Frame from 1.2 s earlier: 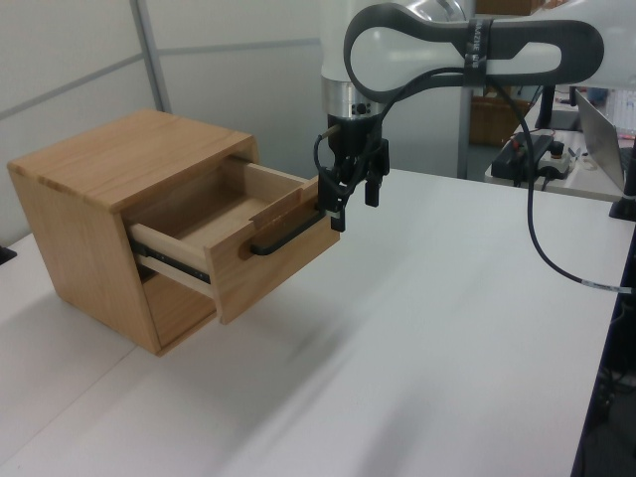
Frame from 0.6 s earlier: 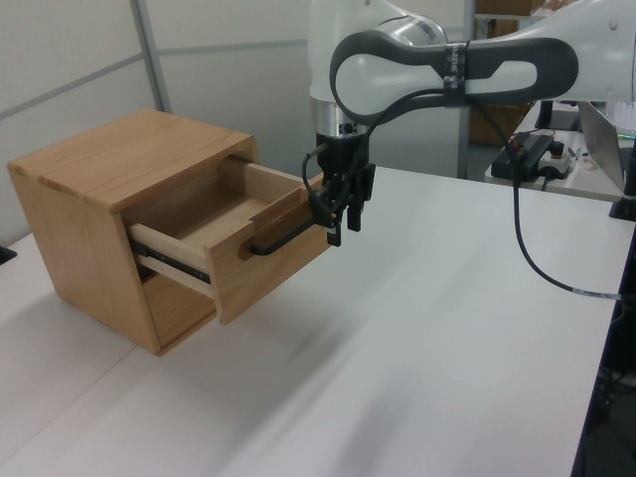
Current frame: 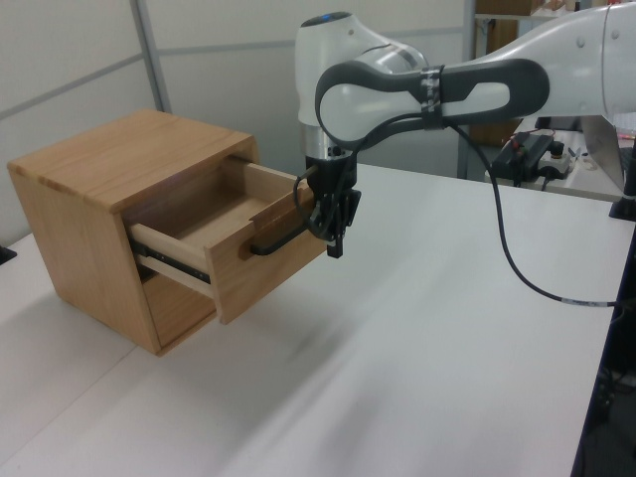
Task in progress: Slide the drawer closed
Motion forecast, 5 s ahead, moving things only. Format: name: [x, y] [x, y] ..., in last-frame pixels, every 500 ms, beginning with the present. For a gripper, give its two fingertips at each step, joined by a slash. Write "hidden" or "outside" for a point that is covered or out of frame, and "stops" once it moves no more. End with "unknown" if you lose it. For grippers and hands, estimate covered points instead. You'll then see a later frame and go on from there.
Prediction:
wooden drawer with black handle: [229, 231] [229, 231] [214, 225] [195, 216] [174, 207] [161, 201] stops
gripper: [335, 257]/[334, 257] [317, 272]/[316, 272] [296, 268]/[296, 268] [260, 252]/[260, 252] [234, 222]/[234, 222] [223, 210]/[223, 210] [233, 228]/[233, 229] [292, 253]/[292, 253] [356, 219]/[355, 219] [385, 219]/[380, 225] [391, 210]/[373, 230]

